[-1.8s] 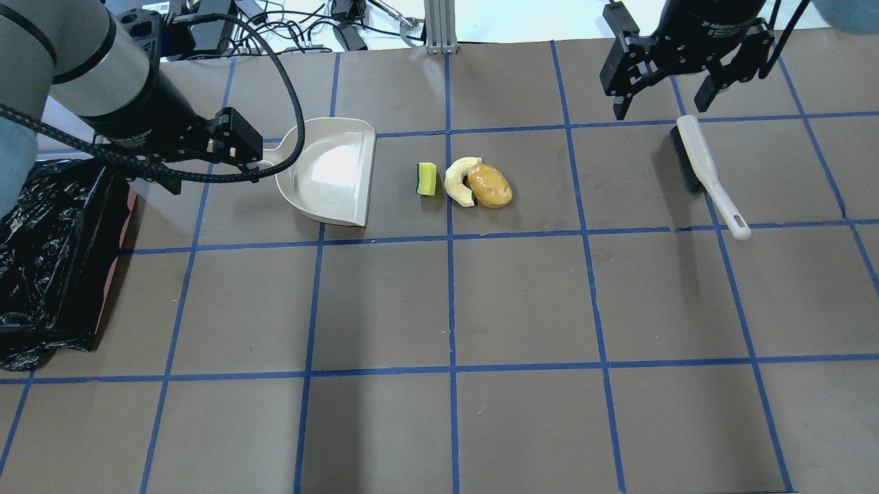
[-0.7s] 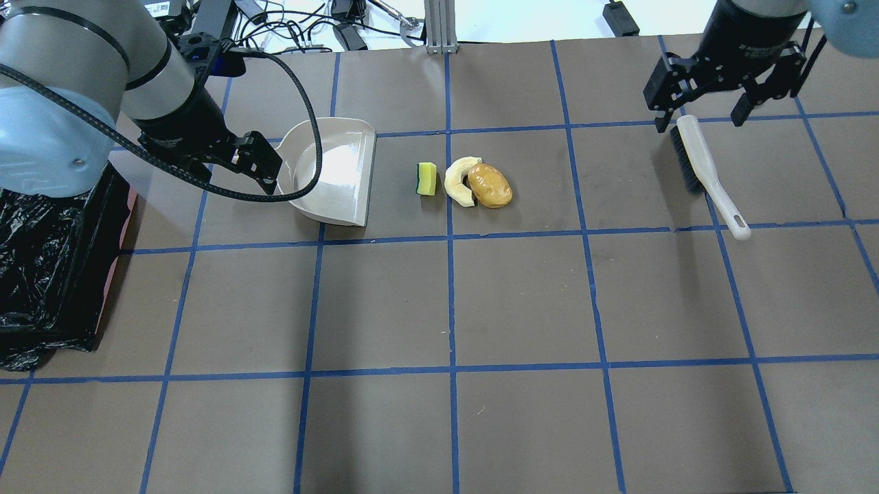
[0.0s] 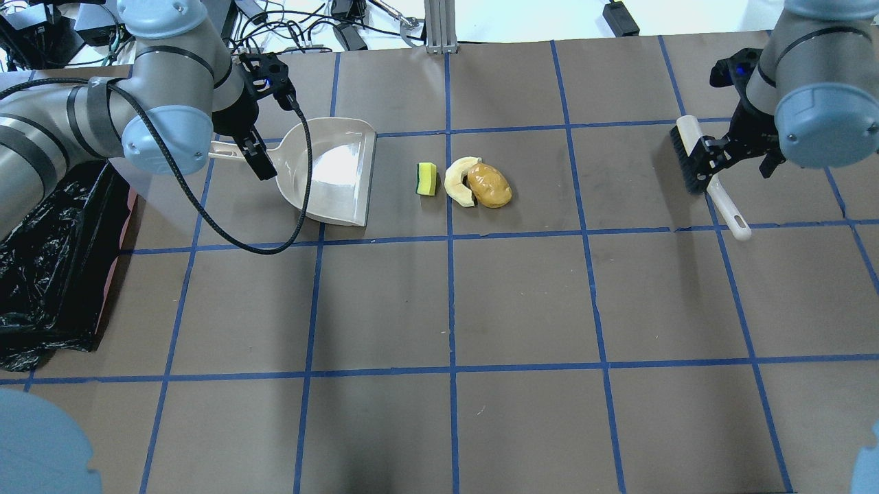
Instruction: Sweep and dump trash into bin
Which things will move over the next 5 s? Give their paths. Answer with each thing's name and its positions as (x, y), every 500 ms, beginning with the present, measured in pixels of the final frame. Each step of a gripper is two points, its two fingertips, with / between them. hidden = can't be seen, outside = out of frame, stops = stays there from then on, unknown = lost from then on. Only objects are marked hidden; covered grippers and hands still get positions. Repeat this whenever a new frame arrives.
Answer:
white brush with black bristles: (706, 173) (706, 173) (706, 173) (705, 171) (705, 168) (704, 166) (662, 170) (620, 173) (592, 185) (568, 199) (547, 210)
robot's left gripper: (251, 136)/(272, 176) (255, 115)/(258, 157) (259, 127)/(251, 165) (253, 130)/(251, 167) (250, 139)/(247, 175) (248, 144)/(245, 177) (249, 153)/(247, 166) stops
robot's right gripper: (702, 184)/(760, 174) (706, 198)/(756, 188) (704, 213)/(750, 203) (710, 216)/(749, 206) (719, 224)/(740, 219) (724, 216)/(738, 213) (685, 208)/(701, 207) (621, 223)/(638, 224) (555, 241)/(572, 244) (537, 255)/(554, 258) (523, 268)/(539, 271)

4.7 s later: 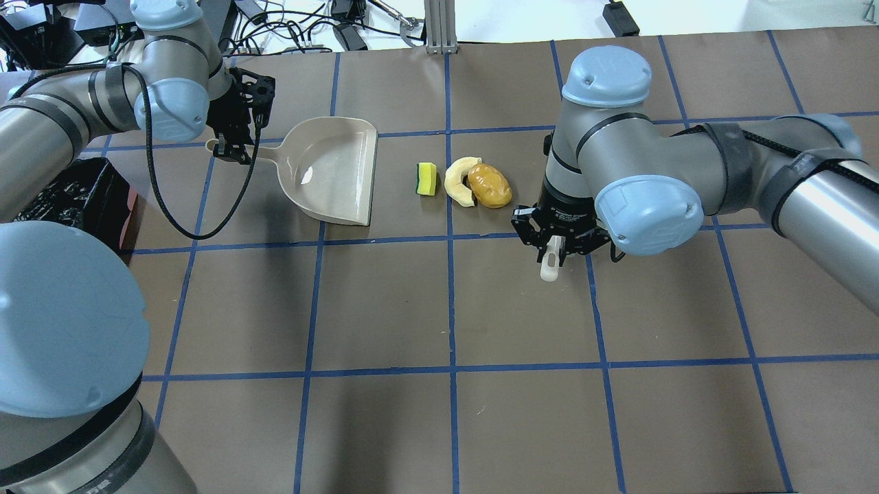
white brush with black bristles: (558, 204) (539, 214) (521, 222) (498, 213) (466, 201) (435, 204) (404, 203) (373, 208) (354, 207) (412, 173) (529, 136)
yellow-green sponge: (427, 178) (427, 178) (427, 178) (425, 177) (412, 172) (386, 161) (354, 145) (339, 139) hidden (339, 137) (337, 132)
pale curved banana piece: (459, 181) (459, 181) (459, 181) (452, 181) (435, 181) (404, 178) (370, 172) (347, 167) hidden hidden (349, 157)
golden-brown potato: (489, 185) (489, 185) (489, 185) (477, 185) (448, 189) (415, 189) (384, 189) (342, 182) (322, 181) stops
robot's right gripper: (539, 259)/(556, 262) (512, 275)/(528, 278) (505, 279)/(520, 281) (487, 271)/(503, 273) (456, 256)/(471, 258) (430, 260)/(445, 262) (398, 259)/(413, 260) (363, 263)/(379, 264) (345, 264)/(361, 266) (398, 238)/(415, 238) (521, 192)/(538, 193)

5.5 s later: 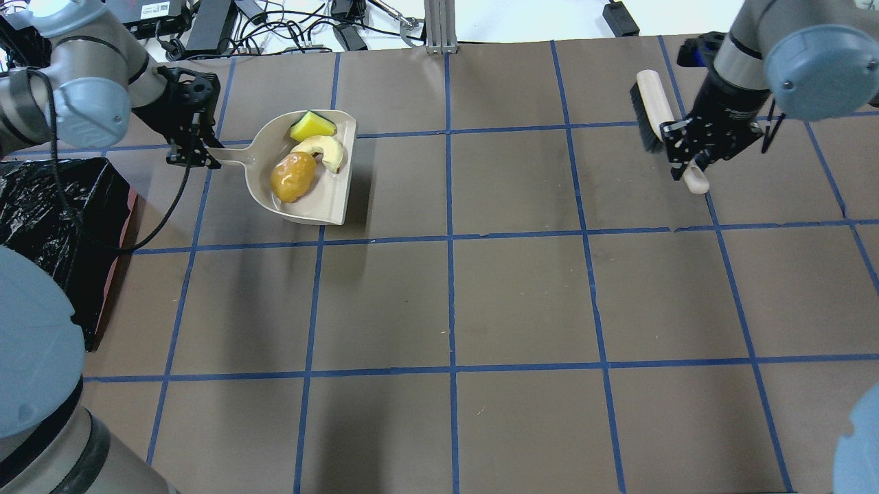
beige dustpan: (294, 166) (218, 169) (137, 186) (54, 205) (3, 219) (4, 217) (3, 214) (3, 199) (5, 185) (15, 179) (49, 168)
white brush with black bristles: (665, 126) (727, 139) (721, 147) (706, 154) (698, 159) (698, 161) (698, 163) (699, 168) stops
yellow-green sponge: (313, 128) (240, 126) (152, 141) (62, 157) (3, 173) hidden hidden hidden (45, 221) (44, 229) hidden
pale curved banana piece: (324, 152) (250, 154) (158, 172) (63, 193) (1, 210) hidden hidden hidden hidden hidden hidden
golden-brown potato: (294, 176) (202, 178) hidden hidden hidden hidden (55, 261) (47, 279) (41, 292) stops
robot's left gripper: (222, 156)/(218, 170) (138, 162)/(133, 177) outside outside outside outside outside outside outside outside outside
robot's right gripper: (673, 176)/(690, 176) (749, 187)/(765, 185) (739, 192)/(755, 192) (715, 204)/(729, 203) (708, 206)/(723, 205) (710, 207)/(724, 206) (709, 209)/(724, 208) (709, 210)/(724, 209) (702, 209)/(731, 207) (701, 200)/(742, 197) (708, 175)/(760, 169)

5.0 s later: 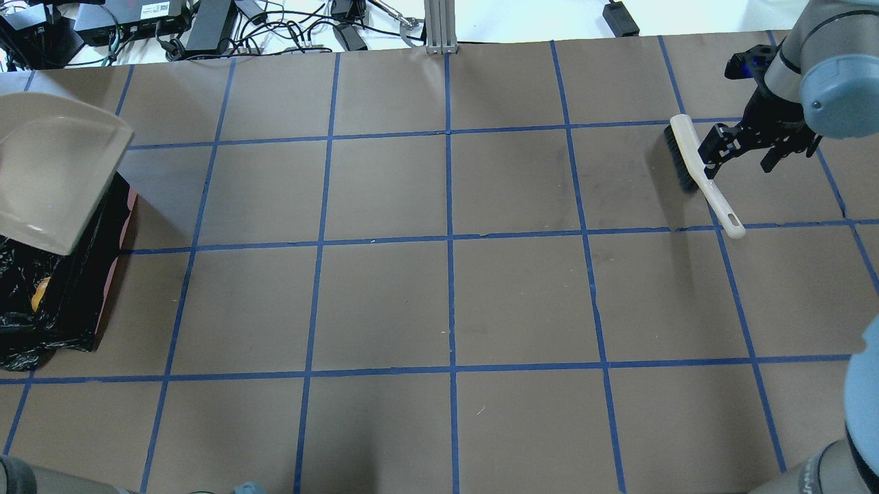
beige dustpan: (48, 169) (178, 140) (270, 142) (284, 151) (298, 161) (306, 165) (306, 167) stops
robot's left gripper: outside (99, 110)/(93, 127) (195, 123)/(191, 138) (227, 142)/(222, 155) (234, 149)/(231, 162) (238, 150)/(234, 163) (238, 155)/(235, 168) (238, 158)/(236, 171) stops
robot's right gripper: (708, 175)/(760, 169) (677, 151)/(736, 143) (617, 157)/(684, 150) (603, 168)/(673, 163) (613, 164)/(689, 157) (626, 160)/(707, 151) (622, 162)/(700, 154) (630, 155)/(707, 148) (630, 157)/(707, 150) stops

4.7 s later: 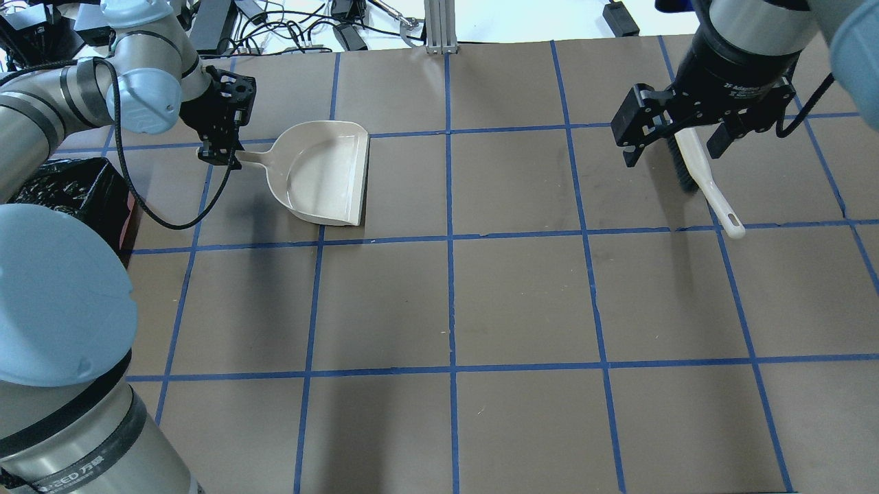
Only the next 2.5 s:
robot's left gripper: (241, 158)/(238, 171) (240, 145)/(233, 176) (222, 112)/(215, 153) (205, 100)/(206, 144) (188, 122)/(227, 158) (173, 148)/(241, 154)

